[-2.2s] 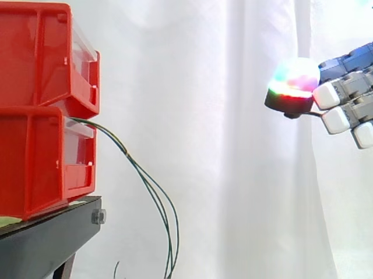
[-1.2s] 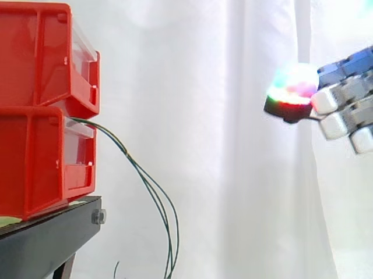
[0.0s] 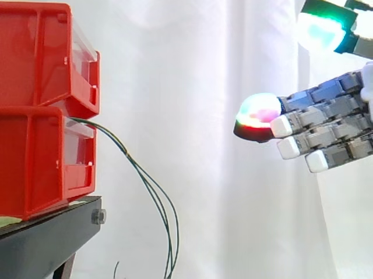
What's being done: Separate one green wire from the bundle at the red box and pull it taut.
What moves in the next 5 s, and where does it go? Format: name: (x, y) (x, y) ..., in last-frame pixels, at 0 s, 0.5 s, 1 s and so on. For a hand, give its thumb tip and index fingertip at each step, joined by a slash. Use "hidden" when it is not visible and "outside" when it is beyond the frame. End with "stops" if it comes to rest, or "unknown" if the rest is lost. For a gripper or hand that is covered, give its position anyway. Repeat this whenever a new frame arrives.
single green wire: (163, 218) (163, 218) (163, 218) (163, 218) (163, 218) (163, 218) (163, 218) (158, 219) (154, 221) (161, 219) (167, 217)
green wire bundle: (166, 209) (166, 209) (166, 209) (166, 209) (166, 209) (166, 209) (166, 209) (160, 211) (156, 212) (163, 211) (168, 210)
five-fingered robot hand: (313, 37)/(255, 108) (303, 43)/(245, 111) (291, 49)/(236, 115) (279, 54)/(229, 119) (266, 60)/(221, 124) (248, 99)/(204, 160) (229, 139)/(184, 196) (214, 136)/(159, 197) (200, 128)/(134, 194) (186, 138)/(121, 207) (176, 145)/(116, 217)

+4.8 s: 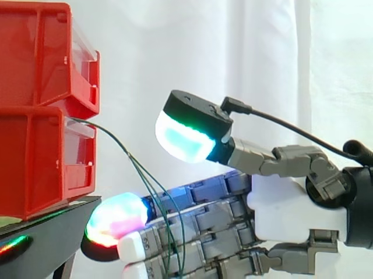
single green wire: (165, 218) (169, 216) (188, 201) (208, 173) (218, 151) (219, 141) (219, 136) (220, 134) (221, 132) (222, 131) (224, 135)
green wire bundle: (167, 210) (170, 209) (188, 196) (209, 170) (218, 148) (220, 137) (220, 133) (220, 132) (221, 131) (222, 131) (224, 136)
five-fingered robot hand: (178, 144)/(112, 214) (174, 147)/(120, 221) (182, 119)/(135, 187) (185, 110)/(149, 159) (181, 113)/(153, 139) (177, 103)/(159, 131) (176, 89)/(159, 127) (176, 91)/(159, 126) (176, 94)/(160, 125) (176, 95)/(160, 125) (178, 88)/(161, 128)

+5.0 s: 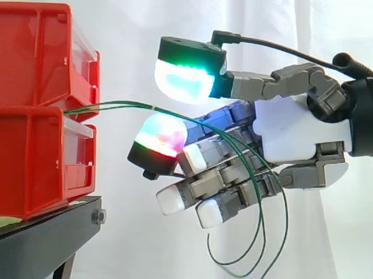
single green wire: (224, 135) (224, 135) (224, 136) (225, 132) (226, 128) (226, 129) (225, 130) (223, 126) (221, 119) (220, 115) (221, 112)
green wire bundle: (224, 136) (224, 136) (224, 136) (225, 133) (225, 132) (225, 131) (225, 131) (223, 126) (221, 120) (220, 116) (220, 112)
five-fingered robot hand: (178, 88)/(161, 128) (180, 97)/(164, 130) (183, 106)/(167, 132) (184, 107)/(168, 132) (187, 107)/(170, 133) (184, 103)/(167, 133) (179, 97)/(164, 133) (177, 93)/(163, 126) (176, 90)/(163, 118) (177, 89)/(163, 113) (176, 71)/(167, 112)

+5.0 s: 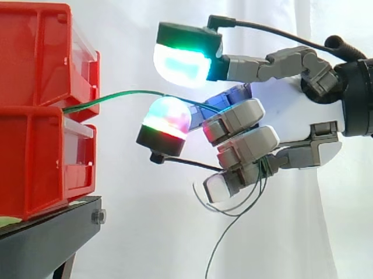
single green wire: (221, 112) (219, 108) (220, 96) (218, 98) (218, 109) (217, 107) (218, 103) (217, 82) (213, 82) (217, 98) (215, 105)
green wire bundle: (220, 112) (218, 108) (220, 96) (217, 98) (217, 109) (216, 107) (217, 104) (217, 83) (213, 83) (220, 102) (217, 108)
five-fingered robot hand: (176, 71)/(167, 112) (179, 82)/(168, 107) (174, 62)/(167, 98) (177, 73)/(167, 99) (178, 69)/(167, 108) (177, 76)/(166, 104) (182, 80)/(166, 101) (174, 47)/(162, 85) (173, 56)/(163, 81) (181, 78)/(165, 99) (179, 80)/(165, 102)

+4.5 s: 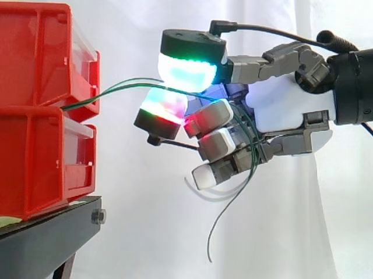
single green wire: (217, 98) (215, 105) (212, 112) (210, 118) (210, 116) (209, 114) (209, 113) (208, 113) (210, 116) (216, 128) (216, 124)
green wire bundle: (220, 102) (217, 108) (214, 114) (212, 118) (211, 117) (211, 115) (211, 115) (211, 115) (213, 117) (216, 130) (202, 155)
five-fingered robot hand: (181, 78)/(165, 99) (179, 80)/(165, 102) (177, 81)/(164, 106) (176, 82)/(164, 109) (175, 84)/(164, 108) (174, 86)/(163, 107) (173, 86)/(163, 106) (173, 85)/(163, 106) (174, 87)/(165, 108) (177, 100)/(171, 120) (182, 97)/(173, 116)

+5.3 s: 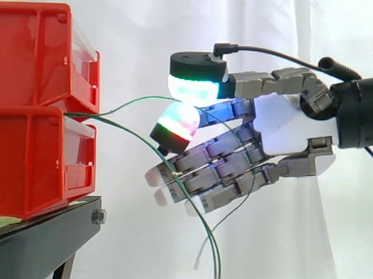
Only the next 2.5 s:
single green wire: (218, 120) (233, 134) (231, 154) (230, 167) stops
green wire bundle: (184, 188) (174, 206) stops
five-fingered robot hand: (189, 95)/(180, 116) (220, 120)/(215, 142) (230, 143)/(219, 166) (236, 157)/(222, 181) stops

